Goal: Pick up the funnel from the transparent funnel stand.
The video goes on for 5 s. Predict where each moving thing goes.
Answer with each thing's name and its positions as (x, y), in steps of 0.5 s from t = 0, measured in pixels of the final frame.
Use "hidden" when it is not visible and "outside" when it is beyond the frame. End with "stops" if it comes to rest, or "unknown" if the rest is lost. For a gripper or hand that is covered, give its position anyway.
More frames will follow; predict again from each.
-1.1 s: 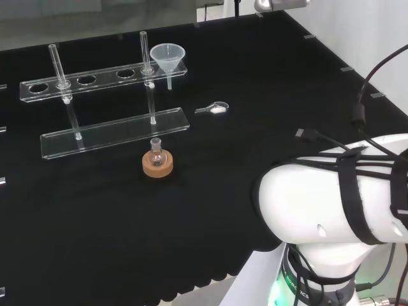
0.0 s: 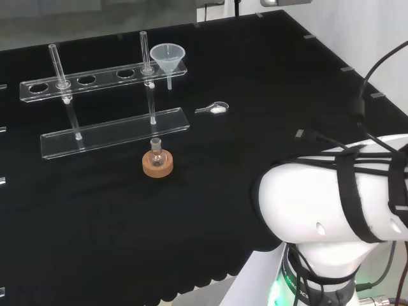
robot's hand: outside outside outside outside (168, 5) (152, 13) (157, 36) (165, 47) (163, 49) (162, 51) (161, 53)

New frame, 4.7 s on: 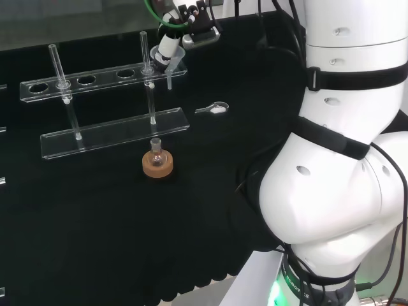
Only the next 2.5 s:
translucent plastic funnel: (168, 60) (168, 60) (168, 60) (168, 60) (168, 52) (168, 38)
robot's hand: (162, 51) (161, 53) (166, 55) (164, 58) (171, 52) (172, 37)

